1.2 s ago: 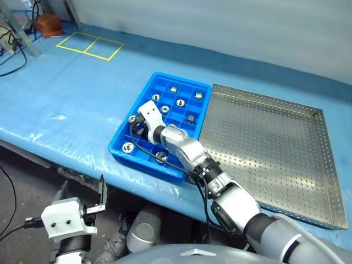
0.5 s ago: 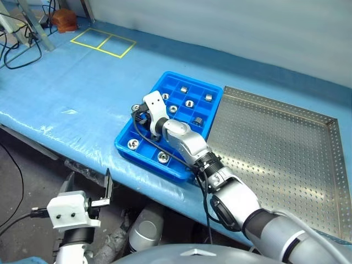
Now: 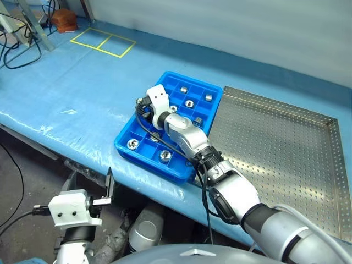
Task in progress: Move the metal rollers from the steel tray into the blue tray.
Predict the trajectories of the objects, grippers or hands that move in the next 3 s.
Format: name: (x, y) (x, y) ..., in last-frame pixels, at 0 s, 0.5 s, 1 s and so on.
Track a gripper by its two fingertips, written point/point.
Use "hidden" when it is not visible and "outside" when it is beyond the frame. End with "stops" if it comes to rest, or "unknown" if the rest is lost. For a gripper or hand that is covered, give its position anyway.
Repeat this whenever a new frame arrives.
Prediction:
shiny metal roller: (140, 102) (141, 104) (142, 109) (142, 115) (137, 119) (104, 133) (76, 145)
left gripper: (76, 170)/(110, 167) (76, 169)/(111, 167) (79, 166)/(113, 164) (82, 163)/(115, 162) (85, 155)/(117, 157) (100, 136)/(129, 142) (111, 121)/(137, 129)
right gripper: (136, 106)/(144, 100) (138, 108)/(145, 102) (136, 106)/(150, 98) (135, 104)/(154, 94) (138, 100)/(162, 89) (160, 114)/(183, 103) (178, 128)/(199, 117)

